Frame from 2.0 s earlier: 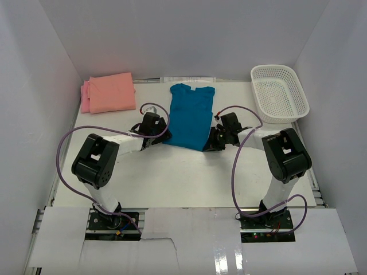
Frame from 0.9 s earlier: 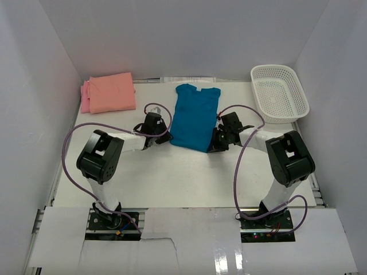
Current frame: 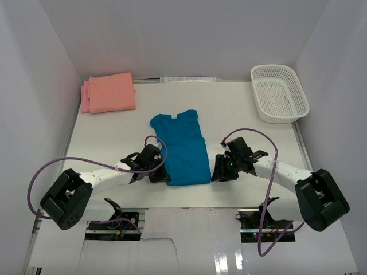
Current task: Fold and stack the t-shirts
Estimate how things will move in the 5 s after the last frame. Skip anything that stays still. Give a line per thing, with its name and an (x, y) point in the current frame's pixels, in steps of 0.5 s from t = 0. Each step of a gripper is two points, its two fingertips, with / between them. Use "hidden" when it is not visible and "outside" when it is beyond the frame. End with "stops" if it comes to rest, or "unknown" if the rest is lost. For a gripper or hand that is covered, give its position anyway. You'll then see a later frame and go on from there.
teal t-shirt: (183, 150) (183, 150) (183, 150) (188, 150) (189, 148) (190, 141) (190, 129) (191, 129) (190, 146) (190, 151) (190, 144)
robot's left gripper: (170, 179)/(170, 179) (169, 179)/(169, 179) (169, 179)/(169, 179) (170, 178)/(170, 178) (169, 174)/(169, 174) (171, 158)/(171, 158) (171, 131)/(171, 131) (171, 135)/(171, 135) (167, 168)/(167, 168) (170, 173)/(170, 173) (175, 152)/(175, 152)
robot's right gripper: (212, 180)/(219, 180) (206, 178)/(213, 178) (206, 179)/(206, 179) (209, 184)/(209, 184) (208, 179)/(208, 179) (204, 161)/(204, 161) (206, 141)/(206, 141) (207, 149)/(207, 149) (209, 177)/(209, 177) (209, 177)/(209, 177) (207, 160)/(207, 160)

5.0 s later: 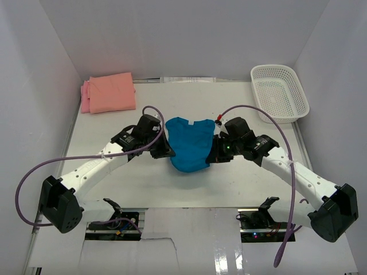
teal t-shirt: (190, 144) (191, 138) (190, 127) (191, 123) (192, 118) (195, 116) (198, 117) stops
robot's left gripper: (175, 154)/(175, 154) (171, 136)/(171, 136) (172, 118)/(172, 118) (172, 112)/(172, 112) (176, 104)/(176, 104) (181, 100)/(182, 99) (172, 105)/(183, 97) (170, 103)/(182, 97) (173, 103)/(185, 103) (180, 106)/(192, 109) (181, 107)/(192, 110)
robot's right gripper: (207, 161)/(207, 161) (212, 141)/(212, 141) (209, 127)/(209, 127) (208, 124)/(208, 124) (210, 118)/(210, 118) (214, 115)/(214, 115) (217, 115)/(225, 117) (219, 110)/(228, 111) (213, 111)/(225, 108) (207, 113)/(216, 109) (208, 107)/(208, 107)

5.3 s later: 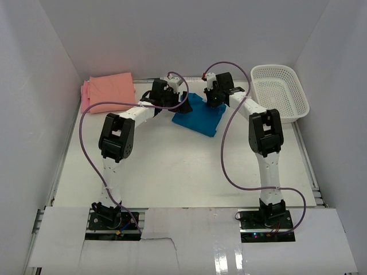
teal t-shirt: (199, 115) (200, 113) (195, 121) (189, 140) (187, 157) (186, 164) (184, 162) stops
robot's left gripper: (181, 107)/(192, 110) (185, 107)/(198, 111) (180, 120)/(194, 122) (172, 139)/(187, 141) (161, 164)/(178, 165) (162, 175)/(179, 176) (167, 178)/(184, 179) (163, 180)/(181, 181) (151, 144)/(170, 143) (157, 142)/(175, 144) (158, 148)/(174, 150)
robot's right gripper: (209, 104)/(209, 104) (210, 105)/(210, 105) (204, 117)/(204, 117) (198, 131)/(198, 131) (195, 155)/(195, 155) (193, 155)/(193, 155) (188, 150)/(188, 150) (183, 148)/(190, 144) (192, 143)/(200, 139) (196, 150)/(202, 145) (196, 150)/(200, 148)

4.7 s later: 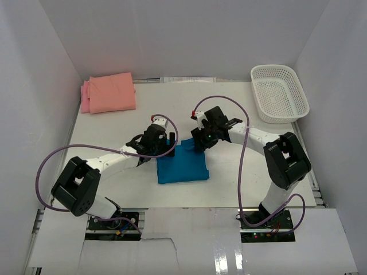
teal t-shirt: (182, 161) (182, 161) (182, 161) (182, 161) (182, 161) (182, 161) (181, 159) (180, 156) (179, 148) (179, 140) (181, 137)
robot's left gripper: (158, 148)/(174, 150) (158, 146)/(172, 147) (158, 147)/(168, 147) (158, 147)/(167, 148) (158, 149)/(165, 149) (161, 152)/(161, 152) (163, 144)/(163, 144) (163, 148)/(163, 148) (161, 128)/(161, 128) (163, 129)/(163, 129) (164, 120)/(166, 119)
robot's right gripper: (195, 150)/(202, 146) (197, 150)/(197, 150) (198, 150)/(198, 150) (198, 149)/(198, 149) (198, 149)/(198, 149) (198, 149)/(198, 149) (197, 147)/(197, 147) (199, 151)/(199, 151) (196, 136)/(196, 136) (201, 135)/(201, 135) (203, 131)/(203, 131)

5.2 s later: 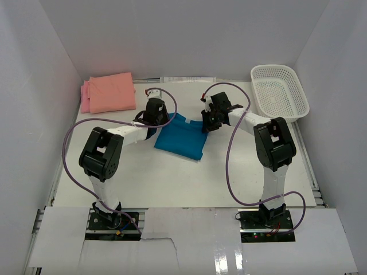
teal t-shirt: (182, 137) (185, 135) (188, 133) (188, 133) (188, 133) (188, 133) (189, 133) (189, 133) (189, 133) (184, 127) (170, 113)
robot's left gripper: (165, 116)/(168, 115) (170, 114)/(174, 113) (172, 112)/(179, 111) (166, 109)/(174, 109) (163, 108)/(171, 108) (163, 108)/(172, 108) (163, 109)/(174, 108) (157, 124)/(171, 120) (165, 124)/(177, 120) (175, 123)/(175, 123) (157, 101)/(157, 101)
robot's right gripper: (203, 131)/(203, 131) (205, 128)/(205, 128) (206, 123)/(209, 123) (207, 125)/(216, 123) (191, 137)/(191, 137) (187, 145)/(187, 145) (189, 142)/(189, 142) (195, 125)/(199, 126) (201, 128)/(206, 128) stops

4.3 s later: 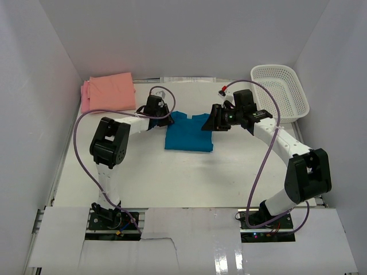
teal t-shirt: (189, 132) (175, 118) (161, 104) (145, 93) (123, 88) (120, 87) (117, 86) (112, 86) (111, 88) stops
robot's left gripper: (172, 123)/(174, 122) (168, 113)/(168, 113) (152, 89)/(152, 89) (133, 76)/(133, 76) (109, 71)/(109, 71) (104, 70)/(104, 70) (98, 70)/(98, 70) (94, 70)/(94, 70) (85, 76)/(94, 66) (78, 86)/(90, 74) (91, 104)/(110, 95)
robot's right gripper: (202, 128)/(207, 129) (203, 127)/(208, 127) (204, 130)/(209, 130) (205, 134)/(210, 134) (205, 134)/(210, 134) (203, 138)/(208, 138) (201, 139)/(206, 139) (199, 141)/(205, 141) (199, 142)/(204, 142) (199, 142)/(204, 141) (204, 135)/(216, 129)

